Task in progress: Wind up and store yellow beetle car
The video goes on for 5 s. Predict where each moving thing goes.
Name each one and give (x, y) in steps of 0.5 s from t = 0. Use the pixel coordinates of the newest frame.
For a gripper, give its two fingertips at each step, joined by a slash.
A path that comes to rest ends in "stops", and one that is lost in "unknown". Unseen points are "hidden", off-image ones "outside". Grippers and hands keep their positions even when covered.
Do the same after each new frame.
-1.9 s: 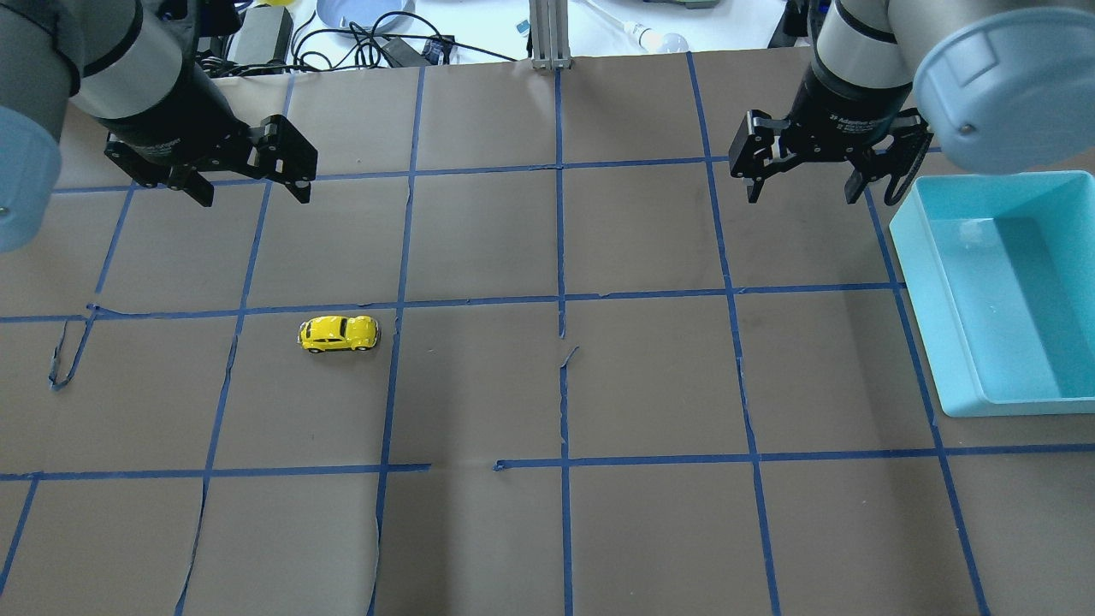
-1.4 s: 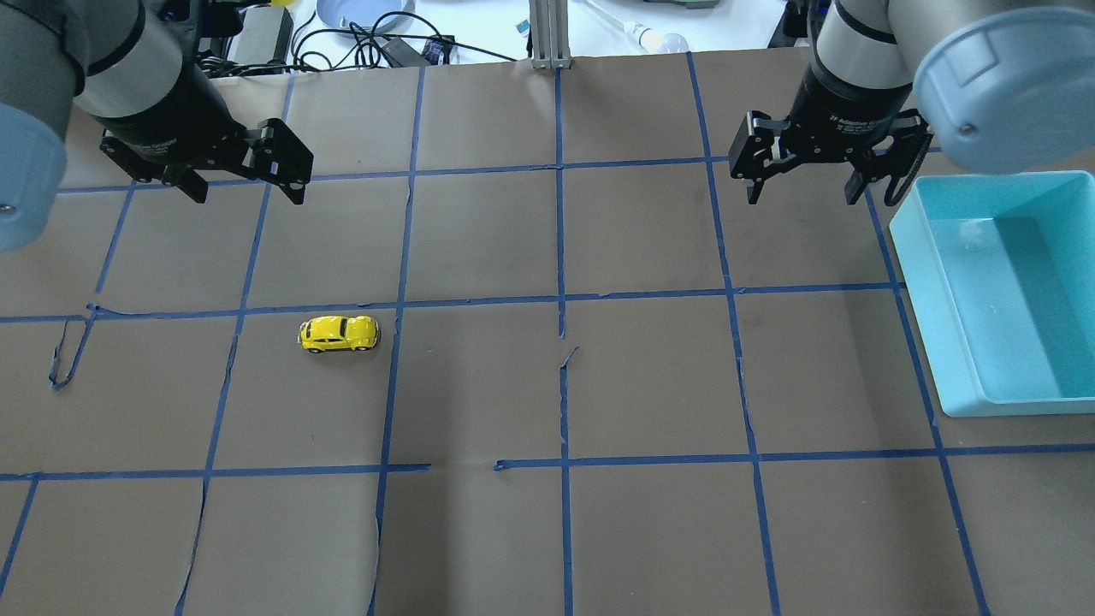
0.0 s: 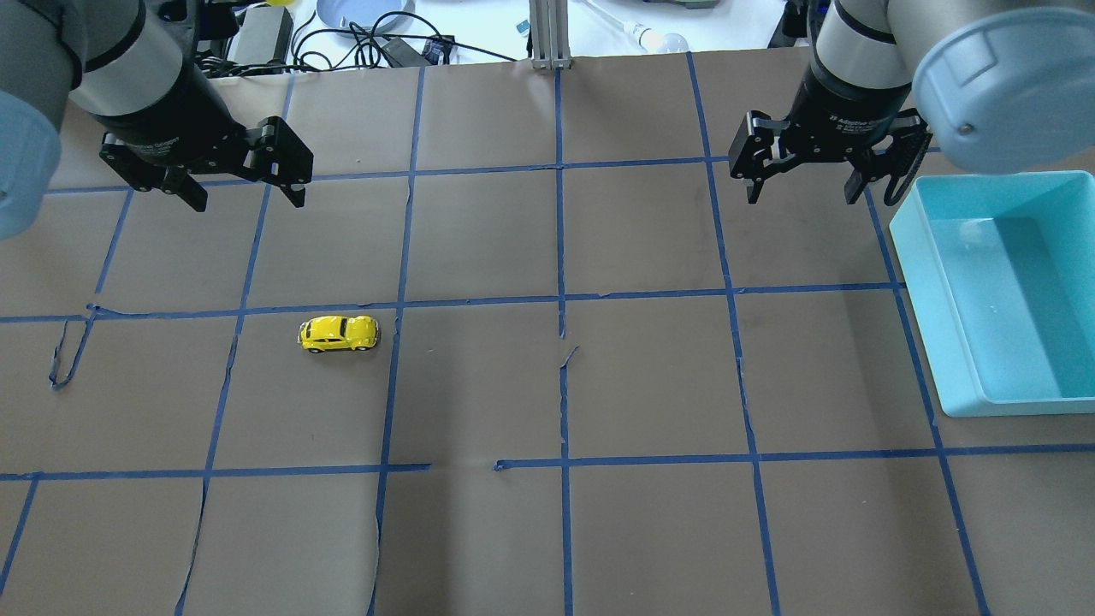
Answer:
robot's left gripper: (209, 204)/(298, 199) (208, 207)/(297, 202) (207, 210)/(296, 208) (220, 230)/(290, 253) (276, 255)/(319, 297) (310, 264)/(318, 316) (318, 290)/(320, 335) (325, 297)/(323, 341) (330, 306)/(324, 349) (337, 311)/(332, 350) (338, 311)/(334, 347)

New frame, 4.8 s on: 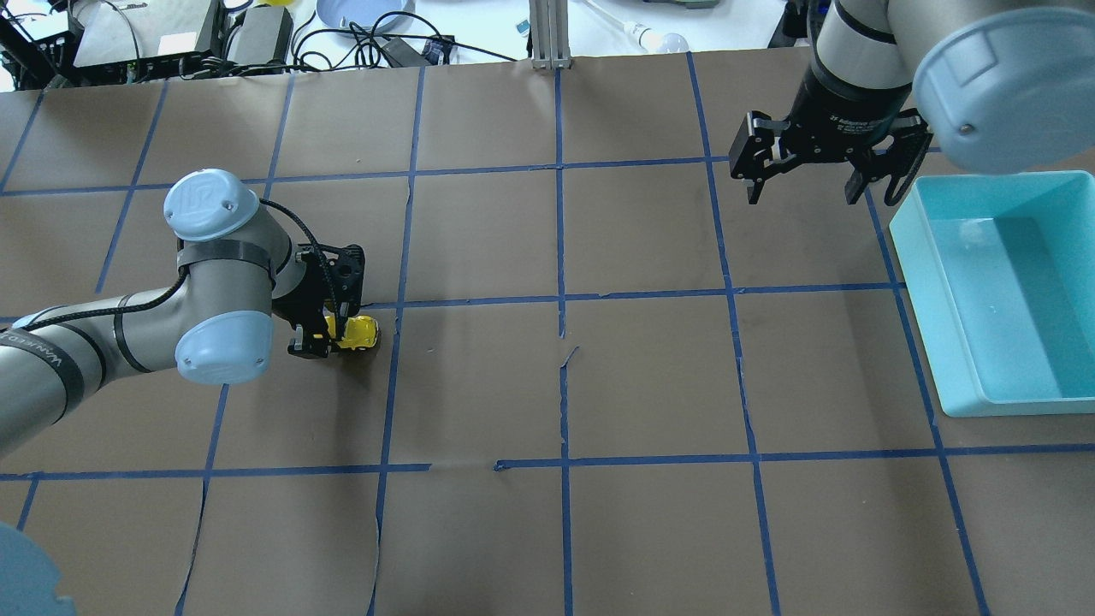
yellow beetle toy car: (339, 334) (339, 334) (339, 334) (339, 334) (322, 334) (304, 334) (281, 336) (237, 341) (233, 341) (243, 340) (296, 335)
robot's left gripper: (339, 311)/(335, 348) (332, 312)/(329, 348) (335, 315)/(333, 349) (336, 320)/(334, 346) (325, 320)/(323, 346) (304, 322)/(302, 348) (274, 327)/(271, 353) (238, 332)/(236, 358) (231, 324)/(228, 362) (228, 313)/(224, 367) (227, 312)/(223, 366)

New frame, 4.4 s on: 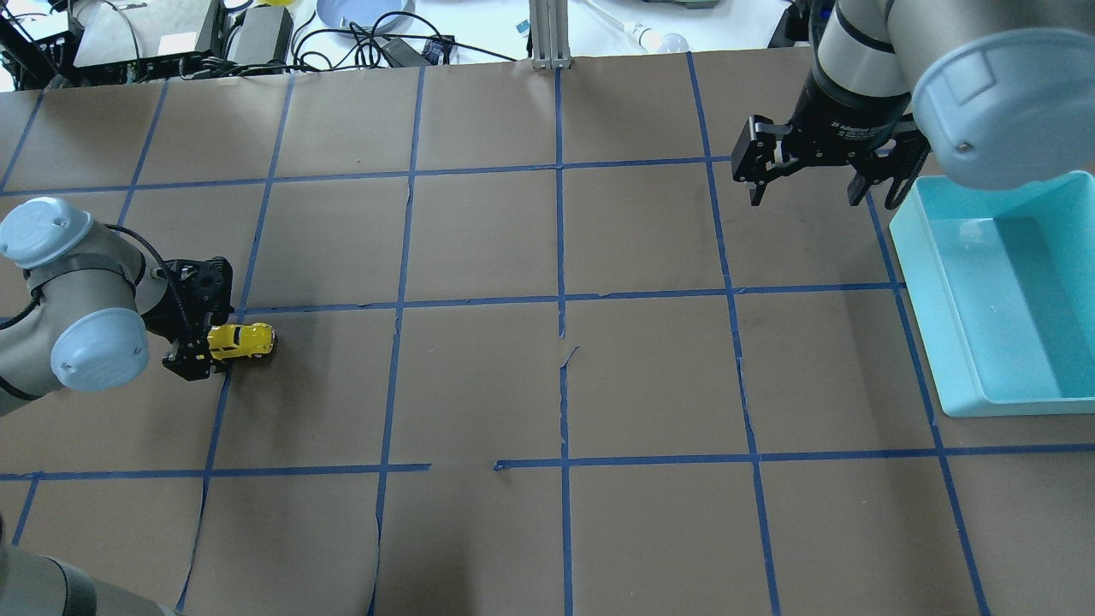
yellow beetle toy car: (236, 341) (289, 336) (343, 331) (483, 318) (648, 303) (813, 288) (857, 284) stops
robot's left gripper: (229, 313)/(224, 367) (227, 312)/(223, 366) (225, 311)/(221, 364) (227, 304)/(227, 357) (256, 251)/(266, 303) (295, 198)/(337, 242) (271, 198)/(346, 216) (259, 204)/(346, 203) (234, 200)/(324, 195) (219, 199)/(310, 194) (215, 198)/(306, 194)
robot's right gripper: (759, 198)/(849, 197) (758, 198)/(849, 198) (758, 197)/(848, 197) (759, 194)/(849, 193) (759, 197)/(849, 193) (752, 217)/(835, 205) (798, 241)/(853, 202) (824, 270)/(846, 217) (845, 276)/(853, 223) (852, 277)/(857, 225) (861, 304)/(864, 254)

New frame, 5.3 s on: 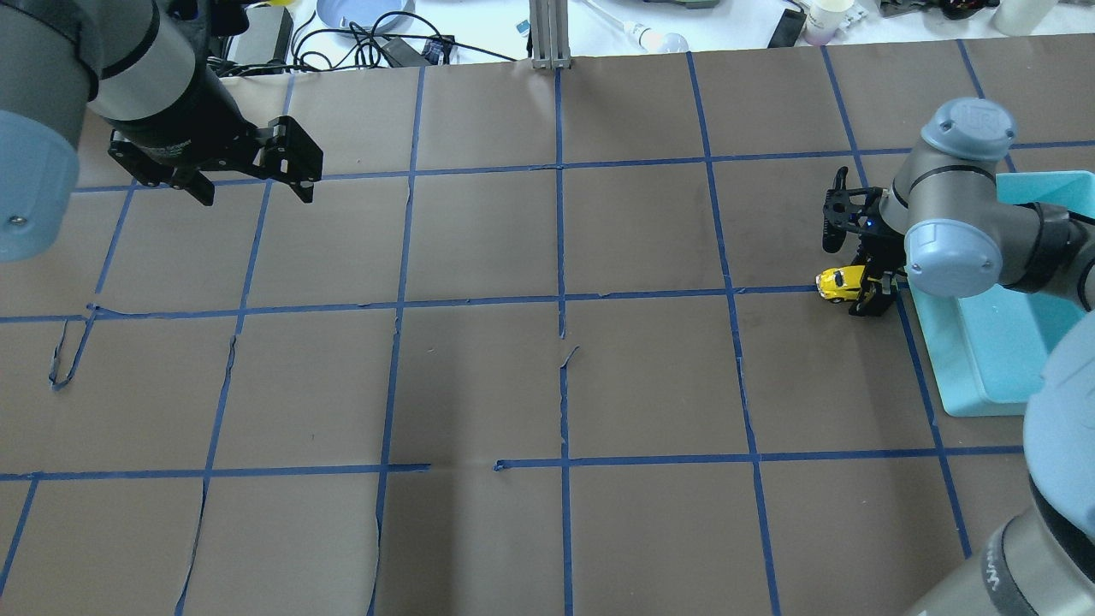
yellow beetle toy car: (857, 284) (853, 281) (881, 215) (938, 174) (1001, 231) (1014, 287) (997, 317) stops
robot's left gripper: (216, 198)/(307, 194) (216, 198)/(306, 194) (214, 195)/(305, 192) (215, 195)/(305, 192) (215, 195)/(306, 192) (215, 195)/(305, 193) (213, 191)/(304, 188) (209, 176)/(301, 171) (210, 164)/(301, 157) (216, 161)/(307, 152) (221, 165)/(312, 156)
robot's right gripper: (861, 311)/(862, 264) (858, 301)/(857, 273) (864, 244)/(862, 215) (963, 191)/(959, 160) (1039, 257)/(1031, 227) (1031, 306)/(1023, 277) (1021, 311)/(1011, 279) (1075, 257)/(1080, 199) (1026, 218)/(1085, 177) (858, 195)/(940, 178) (812, 191)/(902, 193)

